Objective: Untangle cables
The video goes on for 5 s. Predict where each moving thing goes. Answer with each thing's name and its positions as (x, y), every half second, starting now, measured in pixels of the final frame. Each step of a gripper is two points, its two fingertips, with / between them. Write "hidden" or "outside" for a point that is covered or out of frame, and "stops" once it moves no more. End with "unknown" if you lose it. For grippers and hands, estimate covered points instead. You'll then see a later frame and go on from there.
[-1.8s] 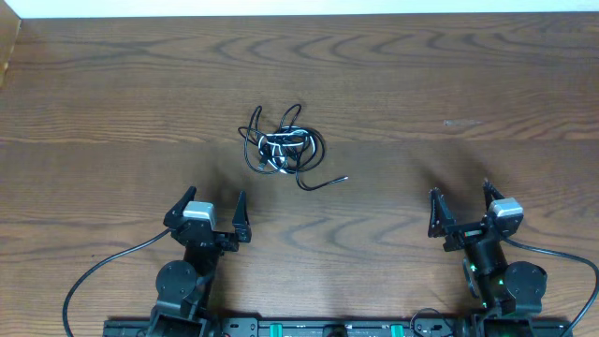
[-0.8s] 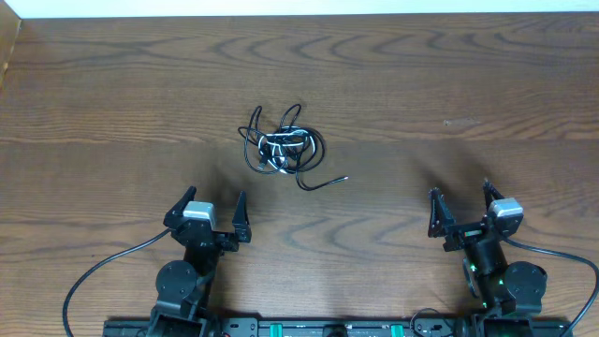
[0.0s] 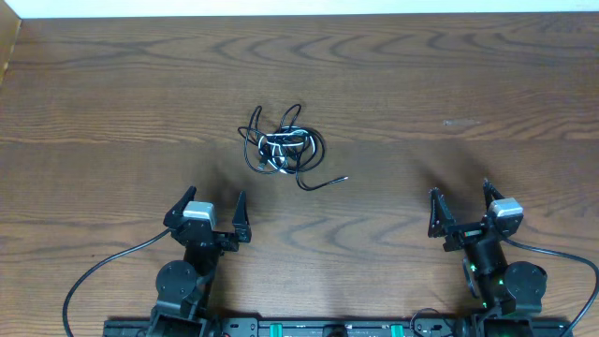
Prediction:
robot's left gripper: (196, 189)/(243, 195) (197, 189)/(243, 195) (197, 189)/(243, 195) (195, 191)/(242, 196) (187, 188)/(236, 193) (195, 171)/(243, 175) (202, 161)/(251, 169) (208, 163)/(257, 168) (213, 165)/(261, 170) stops

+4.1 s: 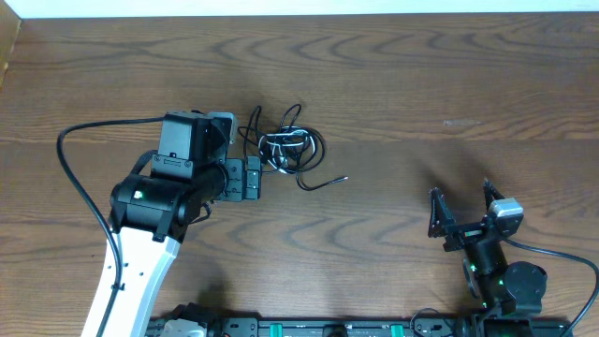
robot's left gripper: (213, 165)/(261, 170) (214, 165)/(261, 170) (216, 166)/(262, 171) (216, 166)/(262, 171) (218, 166)/(265, 171) (224, 166)/(269, 172) (229, 162)/(273, 167) (238, 151)/(281, 156) stops

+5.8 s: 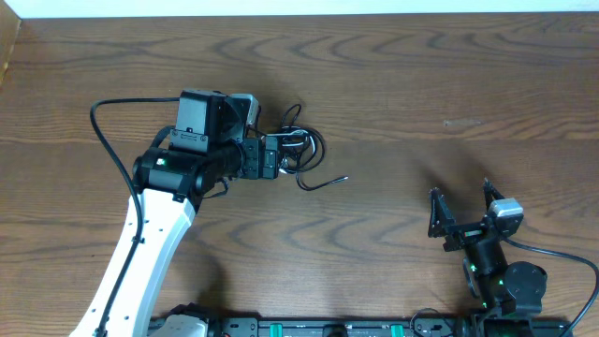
robot's left gripper: (240, 146)/(283, 152) (240, 146)/(283, 152) (240, 146)/(283, 152) (243, 146)/(285, 152) (246, 149)/(287, 153) (246, 147)/(287, 152) (247, 147)/(287, 151) (247, 144)/(288, 149) (247, 144)/(288, 149) (247, 143)/(288, 147) (248, 137)/(289, 141)

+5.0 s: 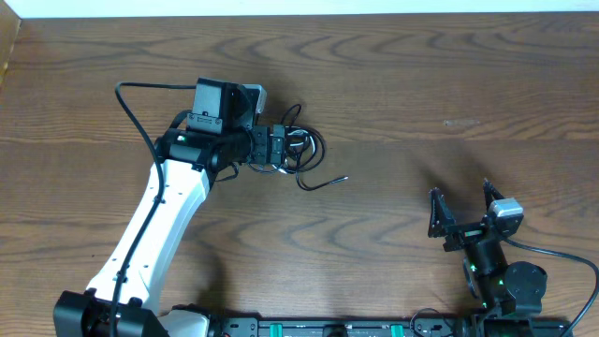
long black cable: (272, 143) (272, 143) (272, 143) (273, 143) (274, 143) (277, 143) (280, 142) (266, 155) (245, 167) (226, 171) (243, 160)
thin black cable: (303, 154) (303, 154) (303, 154) (303, 154) (303, 154) (306, 156) (308, 158) (302, 169) (280, 183) (251, 192) (263, 186)
white cable: (285, 147) (285, 147) (285, 147) (285, 147) (286, 147) (288, 148) (290, 149) (280, 168) (255, 184) (226, 190) (246, 182)
robot's left gripper: (248, 137)/(289, 141) (251, 130)/(291, 135) (252, 127)/(291, 134) (238, 134)/(279, 139) (242, 143)/(271, 146) (249, 151)/(268, 153) (271, 146)/(272, 146) (234, 109)/(236, 109) (183, 107)/(185, 107) (223, 94)/(225, 95) (256, 86)/(258, 87)
robot's right gripper: (434, 192)/(481, 185) (434, 192)/(481, 185) (434, 192)/(481, 185) (434, 192)/(481, 185) (434, 192)/(481, 185) (434, 192)/(481, 185) (434, 192)/(481, 185) (438, 190)/(486, 185) (425, 196)/(468, 184) (406, 188)/(441, 167) (358, 153)/(367, 120)

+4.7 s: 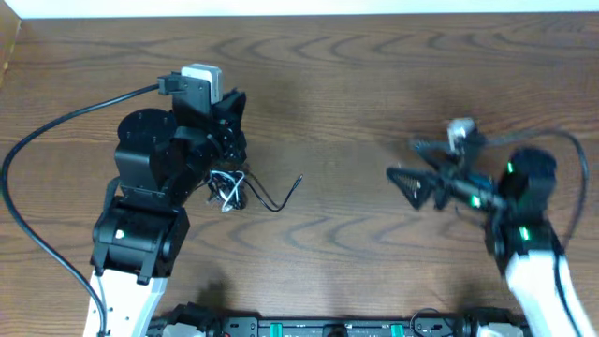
long black cable: (229, 168) (253, 154) (294, 159) (315, 160) (317, 150) (299, 131) (276, 134) (264, 141) (258, 145) (253, 150) (228, 150)
thin black cable: (251, 191) (271, 183) (316, 187) (335, 187) (357, 166) (379, 131) (402, 130) (414, 134) (418, 134) (422, 134) (397, 140)
white cable: (226, 188) (259, 178) (306, 181) (329, 179) (355, 158) (378, 128) (403, 125) (414, 131) (417, 135) (420, 139) (395, 145)
robot's left gripper: (243, 93)/(244, 94) (263, 87)/(265, 88) (298, 95)/(299, 97) (317, 95)/(319, 97) (274, 123)/(276, 124) (181, 124)/(184, 124) (114, 138)/(115, 137) (84, 155)/(86, 154) (133, 127)/(135, 126) (184, 122)/(227, 117) (258, 125)/(298, 146)
robot's right gripper: (388, 168)/(410, 146) (329, 160)/(337, 137) (309, 164)/(324, 148) (329, 169)/(329, 169) (376, 135)/(376, 135) (395, 106)/(395, 106) (446, 101)/(446, 101) (457, 109)/(457, 109) (456, 110)/(456, 110) (442, 111)/(442, 111) (399, 119)/(399, 119)

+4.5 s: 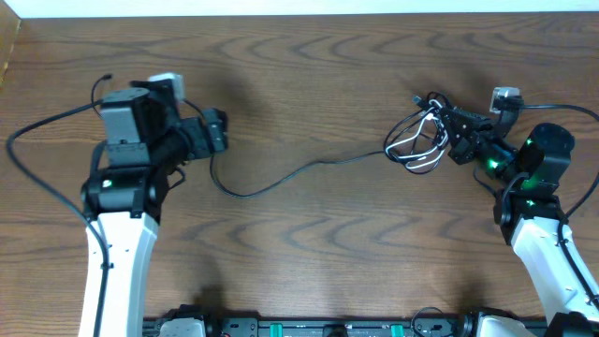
long black cable: (253, 150) (228, 150) (202, 150) (187, 150) (181, 150) (167, 141) (133, 143) (146, 128) (159, 122) (176, 129) (186, 127)
thin black cable: (422, 134) (397, 140) (371, 146) (355, 150) (354, 150) (332, 142) (250, 126) (308, 146) (341, 159) (362, 180) (356, 163)
white cable: (420, 139) (395, 145) (370, 151) (353, 154) (353, 155) (328, 144) hidden (319, 146) (332, 151) (353, 173) (347, 158)
robot's left gripper: (184, 122)/(227, 117) (258, 125)/(298, 146) (304, 139)/(337, 169) (333, 158)/(340, 164) (310, 143)/(312, 144) (256, 115)/(258, 116) (222, 110)/(224, 110) (286, 109)/(288, 110) (313, 118)/(315, 120) (356, 148)/(357, 150) (338, 135)/(339, 136)
robot's right gripper: (442, 111)/(442, 111) (399, 119)/(399, 119) (363, 129)/(363, 129) (363, 127)/(363, 127) (377, 134)/(377, 134) (418, 142)/(418, 142) (445, 139)/(449, 141) (394, 143)/(418, 136) (345, 164)/(371, 139) (341, 155)/(376, 136) (396, 152)/(439, 155)

